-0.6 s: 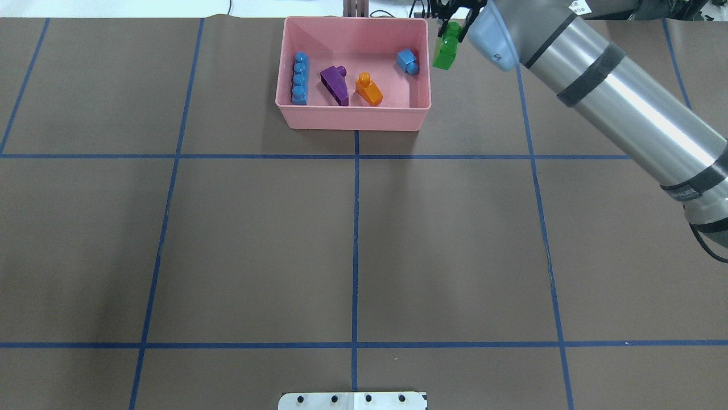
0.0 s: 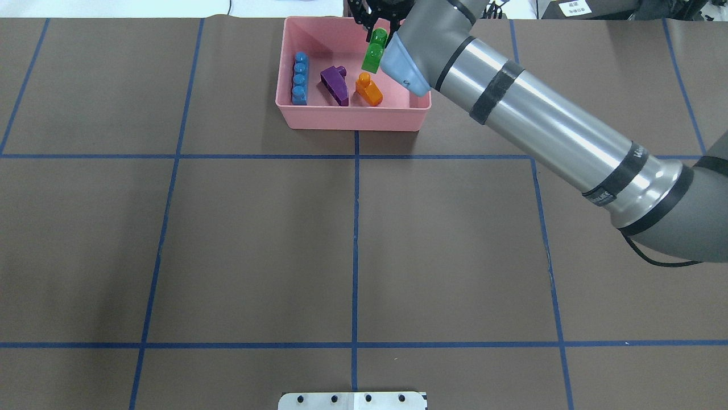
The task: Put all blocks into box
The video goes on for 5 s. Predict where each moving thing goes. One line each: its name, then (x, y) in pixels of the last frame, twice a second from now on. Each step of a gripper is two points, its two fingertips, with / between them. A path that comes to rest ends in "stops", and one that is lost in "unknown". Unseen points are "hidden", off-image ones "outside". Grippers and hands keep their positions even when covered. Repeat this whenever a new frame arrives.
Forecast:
green block: (374, 51) hidden hidden hidden hidden (313, 100) stops
robot's right gripper: (366, 40)/(381, 46) (326, 54)/(341, 60) (314, 62)/(330, 64) (293, 54)/(327, 56) (291, 47)/(337, 46) (360, 40)/(407, 36) (517, 64)/(558, 54) (660, 88)/(699, 74) outside outside outside

